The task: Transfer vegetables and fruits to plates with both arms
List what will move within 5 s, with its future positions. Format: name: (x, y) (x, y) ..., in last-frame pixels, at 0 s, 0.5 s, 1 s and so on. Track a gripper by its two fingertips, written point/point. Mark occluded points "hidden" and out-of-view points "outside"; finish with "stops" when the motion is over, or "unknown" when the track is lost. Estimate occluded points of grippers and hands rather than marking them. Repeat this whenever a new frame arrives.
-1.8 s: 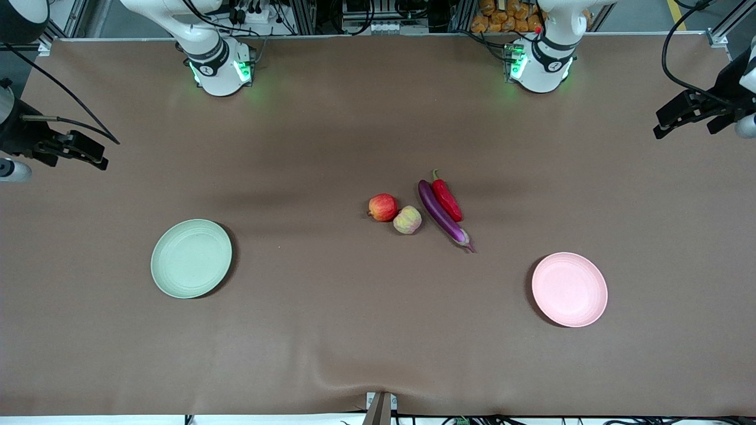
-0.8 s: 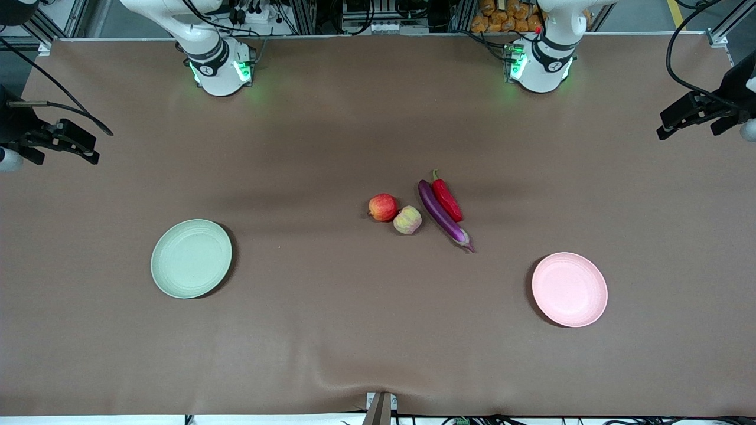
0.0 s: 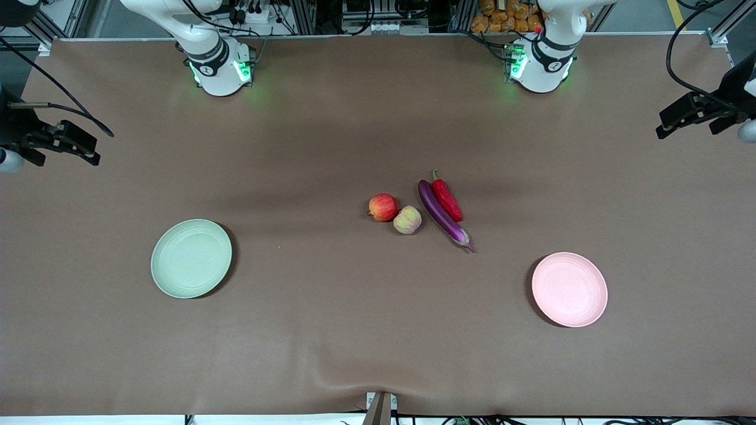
robot's left gripper: (660, 135)/(708, 131) (652, 138)/(698, 132) (609, 167)/(651, 159) (538, 201)/(574, 192) (481, 210)/(511, 197) (448, 209)/(476, 194) (445, 204)/(470, 190) (437, 199)/(459, 186) (437, 198)/(456, 186) (437, 196)/(453, 186) (439, 197)/(448, 191)

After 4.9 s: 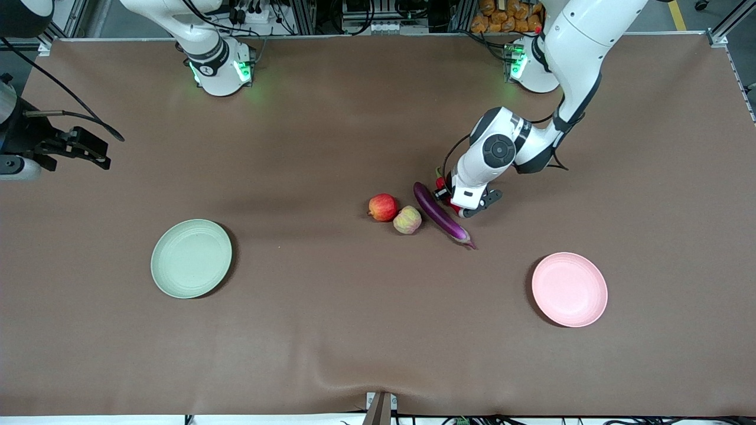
red chili pepper: (450, 197) (474, 204) (515, 226) (560, 251) (585, 268) (581, 276) (570, 283) stops
red pomegranate: (383, 208) (383, 208) (383, 208) (383, 208) (383, 208) (383, 208) (383, 208) (383, 208) (383, 208) (365, 208) (305, 223)
robot's left gripper: (438, 196)/(449, 190) (455, 206)/(464, 200) (522, 222)/(530, 215) (580, 259)/(587, 251) (572, 270)/(580, 264) (574, 275)/(582, 270) (573, 285)/(596, 272) (506, 279)/(526, 256) (438, 254)/(450, 227) (430, 240)/(442, 214) (433, 234)/(446, 208)
robot's right gripper: (58, 167)/(107, 165) (62, 172)/(110, 171) (95, 194)/(140, 191) (204, 206)/(242, 212) (310, 214)/(342, 229) (342, 209)/(368, 229) (350, 205)/(366, 232) (365, 193)/(379, 220) (372, 199)/(383, 221) (349, 198)/(363, 219) (294, 225)/(314, 243)

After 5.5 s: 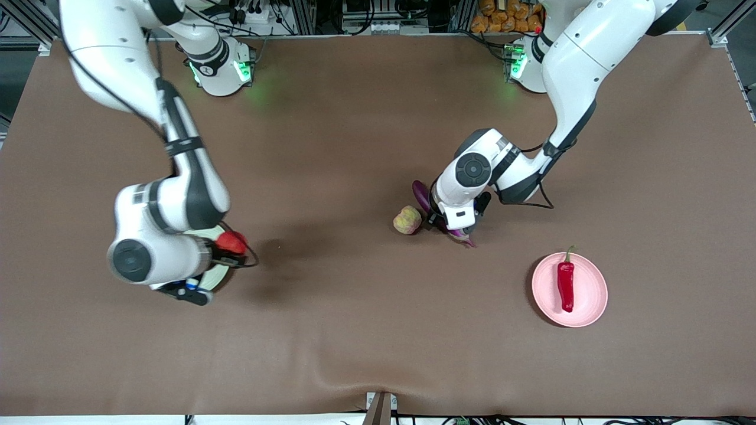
purple eggplant: (441, 214) (451, 216) (525, 235) (608, 251) (620, 261) (607, 270) (596, 275) stops
red pomegranate: (230, 244) (166, 242) (177, 242) (184, 243) hidden (184, 243) (184, 243) (184, 243) (184, 243) (184, 243) hidden
pale yellow peach: (408, 220) (408, 220) (408, 220) (408, 220) (408, 220) (408, 220) (408, 220) (408, 220) (396, 225) (342, 241) (247, 271)
robot's left gripper: (427, 222)/(441, 199) (436, 218)/(443, 208) (510, 236)/(520, 227) (601, 245)/(615, 242) (610, 253)/(624, 254) (599, 260)/(613, 263) (589, 266)/(602, 268) (580, 268)/(602, 272) (599, 269)/(636, 273) (616, 241)/(659, 238) (639, 196)/(688, 190)
robot's right gripper: (215, 248)/(240, 256) (149, 248)/(174, 249) (162, 247)/(187, 248) (182, 246)/(210, 252) (266, 231)/(292, 251) (345, 209)/(368, 234) (377, 214)/(398, 237) (394, 212)/(413, 234) (393, 221)/(406, 239) (334, 235)/(349, 254) (234, 269)/(255, 283)

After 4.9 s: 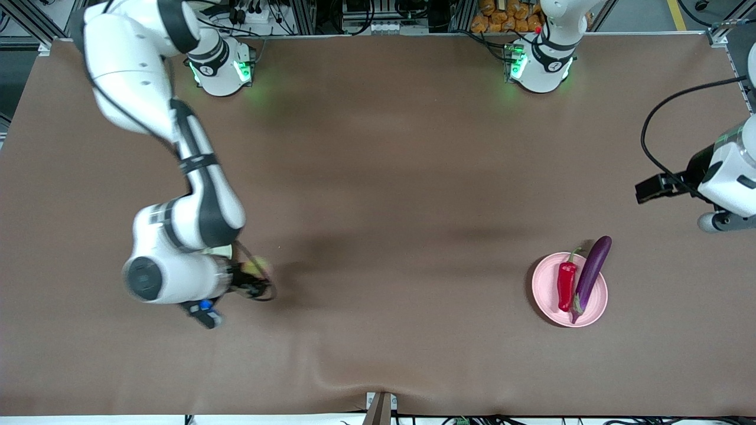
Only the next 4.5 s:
pale yellow peach: (254, 270) (200, 273) stops
robot's left gripper: (642, 201)/(690, 194) (647, 169)/(700, 162) (646, 159)/(696, 151) (630, 136)/(679, 129) (640, 126)/(688, 117) (641, 126)/(690, 118) (642, 122)/(691, 114) (645, 113)/(695, 106) (652, 110)/(704, 105) (640, 118)/(689, 117)
robot's right gripper: (247, 267)/(266, 281) (190, 273)/(212, 280) (180, 269)/(209, 278) (176, 277)/(206, 286) (126, 258)/(162, 267) (53, 201)/(102, 202) (58, 172)/(105, 173) (67, 164)/(113, 164) stops

